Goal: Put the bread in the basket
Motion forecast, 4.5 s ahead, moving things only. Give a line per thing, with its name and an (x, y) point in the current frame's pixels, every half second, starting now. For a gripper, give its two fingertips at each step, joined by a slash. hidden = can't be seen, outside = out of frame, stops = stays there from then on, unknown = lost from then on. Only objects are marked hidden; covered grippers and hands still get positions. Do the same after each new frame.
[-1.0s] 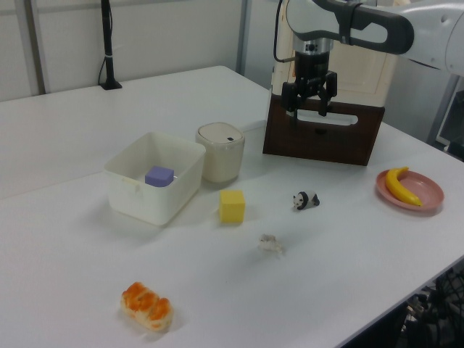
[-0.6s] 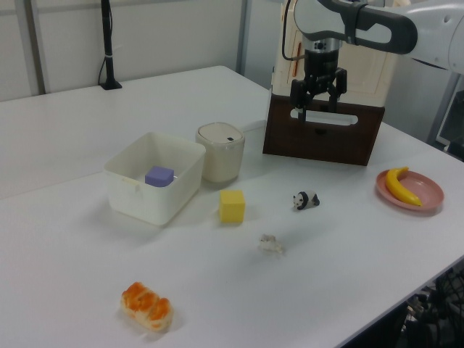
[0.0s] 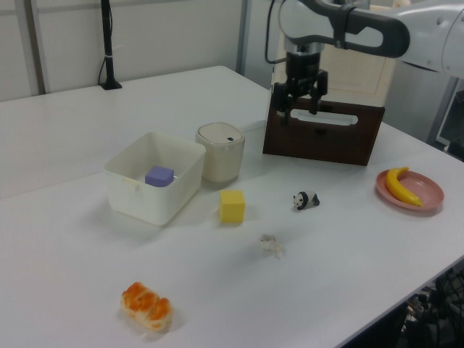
orange-topped bread loaf: (146, 307) (146, 307) (146, 307) (146, 307) (146, 307) (146, 305) (143, 288) (142, 257) (158, 178) (160, 178)
gripper: (314, 113)/(287, 123) (270, 138)/(245, 151) (216, 193)/(190, 212) (174, 255)/(145, 281) (165, 292)/(134, 321) (157, 299)/(146, 310) (150, 288)/(147, 291) (149, 258)/(147, 260) (166, 176)/(164, 177) (191, 138)/(171, 141)

